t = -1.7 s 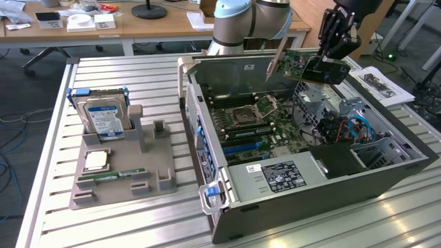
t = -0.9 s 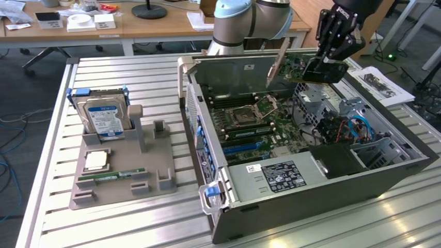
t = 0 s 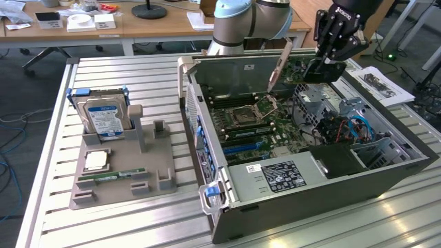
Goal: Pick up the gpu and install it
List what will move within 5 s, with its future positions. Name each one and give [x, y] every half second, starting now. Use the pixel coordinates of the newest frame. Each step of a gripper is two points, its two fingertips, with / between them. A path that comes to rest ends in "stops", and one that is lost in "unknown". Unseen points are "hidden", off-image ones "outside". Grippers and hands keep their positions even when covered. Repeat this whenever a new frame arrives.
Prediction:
green graphics card: [309, 68] [309, 69] [309, 70] [309, 71] [305, 72] [302, 73] [299, 74] [297, 74] [296, 75] [294, 76] [292, 78]
gripper: [315, 66]/[319, 71] [315, 66]/[319, 71] [315, 66]/[319, 71] [316, 67]/[320, 72] [315, 67]/[319, 72] [311, 68]/[315, 73] [306, 69]/[310, 74] [303, 69]/[306, 74] [301, 70]/[305, 75] [300, 70]/[304, 75] [298, 73]/[301, 78]

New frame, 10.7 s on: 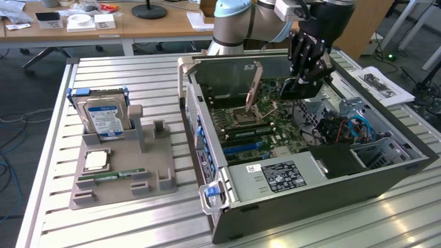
green graphics card: [285, 88] [283, 88] [280, 89] [277, 91] [275, 94] [274, 95] [273, 96] [273, 98] [271, 100] [270, 103] [269, 106]
gripper: [292, 84]/[295, 90] [291, 84]/[294, 90] [286, 85]/[290, 90] [283, 86]/[286, 92] [282, 89]/[285, 94] [281, 91]/[284, 97] [280, 93]/[283, 98] [280, 93]/[283, 98] [278, 95]/[281, 100] [277, 98]/[280, 104] [275, 101]/[278, 107]

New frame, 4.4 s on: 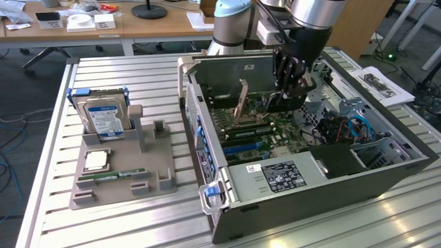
green graphics card: [270, 102] [269, 105] [268, 108] [267, 111] [265, 112] [263, 113] [261, 115] [259, 119] [258, 121] stops
gripper: [277, 98]/[280, 103] [276, 101]/[279, 106] [274, 104]/[277, 109] [273, 106]/[277, 111] [273, 106]/[276, 111] [270, 107]/[273, 112] [268, 109]/[271, 115] [265, 114]/[268, 119] [264, 115]/[267, 120] stops

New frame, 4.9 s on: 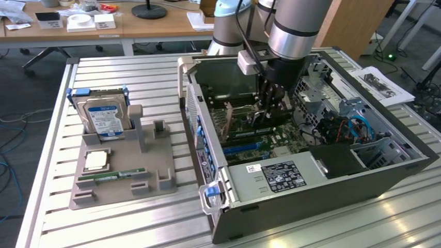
green graphics card: [256, 122] [256, 123] [256, 124] [255, 127] [254, 128] [252, 129] [251, 129] [251, 129] stops
gripper: [261, 116]/[264, 121] [261, 117]/[264, 122] [261, 118]/[264, 124] [260, 120]/[262, 126] [259, 122]/[261, 127] [258, 122]/[261, 127] [256, 122]/[259, 128] [256, 123]/[259, 128] [255, 124]/[258, 129] stops

